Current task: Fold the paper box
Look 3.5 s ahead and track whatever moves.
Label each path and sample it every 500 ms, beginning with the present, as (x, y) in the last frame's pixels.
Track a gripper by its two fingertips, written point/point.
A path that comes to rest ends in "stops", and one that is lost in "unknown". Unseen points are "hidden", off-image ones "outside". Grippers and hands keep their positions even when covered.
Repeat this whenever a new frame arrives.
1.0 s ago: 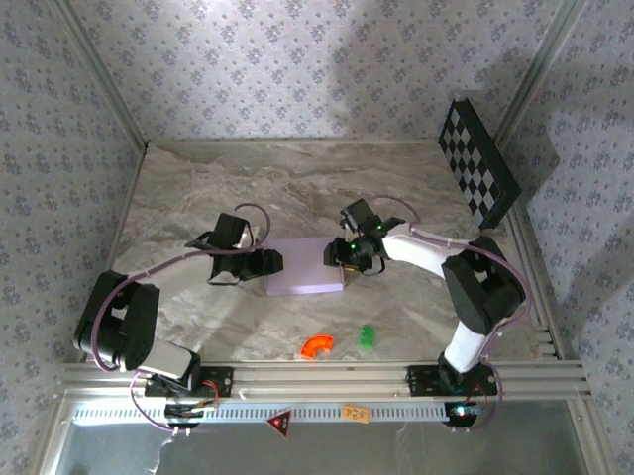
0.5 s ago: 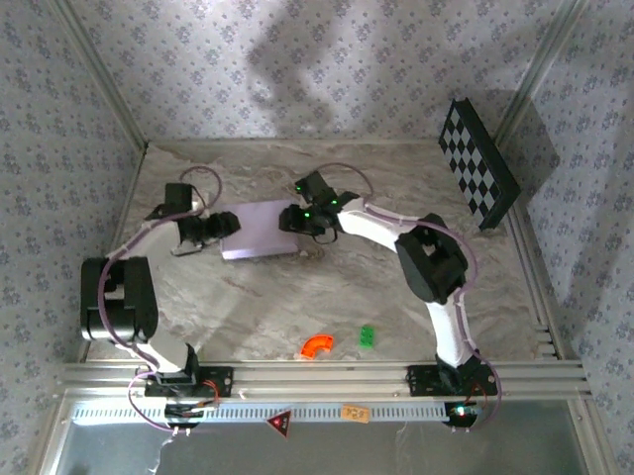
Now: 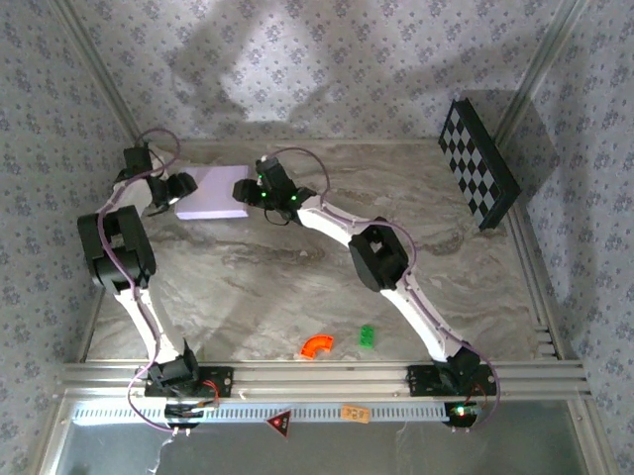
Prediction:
robot's left gripper: (178, 198)/(194, 188) (171, 198)/(185, 187) (162, 192)/(182, 178) (171, 205)/(200, 192) (193, 251)/(226, 250) (187, 232)/(220, 231) (185, 226)/(218, 225) (185, 226)/(218, 225)
robot's right gripper: (235, 192)/(248, 195) (225, 196)/(241, 200) (235, 187)/(259, 190) (301, 190)/(332, 186) (393, 238)/(427, 230) (424, 230)/(457, 230) stops

